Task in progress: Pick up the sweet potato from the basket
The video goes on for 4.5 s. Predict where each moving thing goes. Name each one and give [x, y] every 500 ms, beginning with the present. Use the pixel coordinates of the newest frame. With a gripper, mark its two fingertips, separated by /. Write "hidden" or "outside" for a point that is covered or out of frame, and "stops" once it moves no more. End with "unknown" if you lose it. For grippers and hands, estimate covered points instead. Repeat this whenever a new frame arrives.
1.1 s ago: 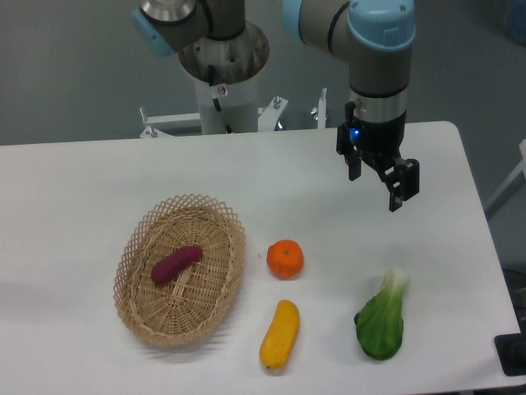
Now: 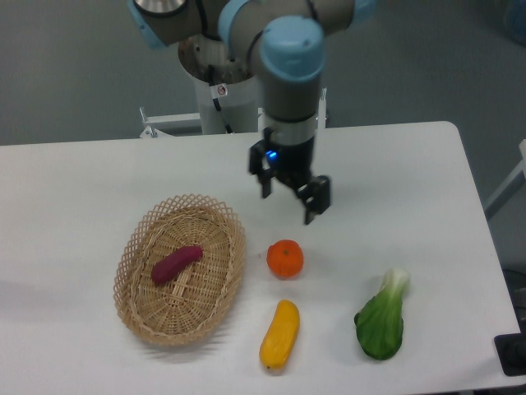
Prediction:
purple sweet potato: [177, 264] [177, 264] [177, 264] [177, 264] [182, 265] [206, 268] [230, 272] [312, 245] [387, 202] [404, 189]
gripper: [309, 217]/[269, 194] [233, 258]/[197, 232] [194, 267]/[165, 238] [191, 271]/[164, 242] [191, 274]/[172, 255] [187, 267]/[180, 261] [222, 272]/[214, 266] [329, 244]/[319, 238] [410, 194]/[400, 187] [419, 188]/[410, 181]

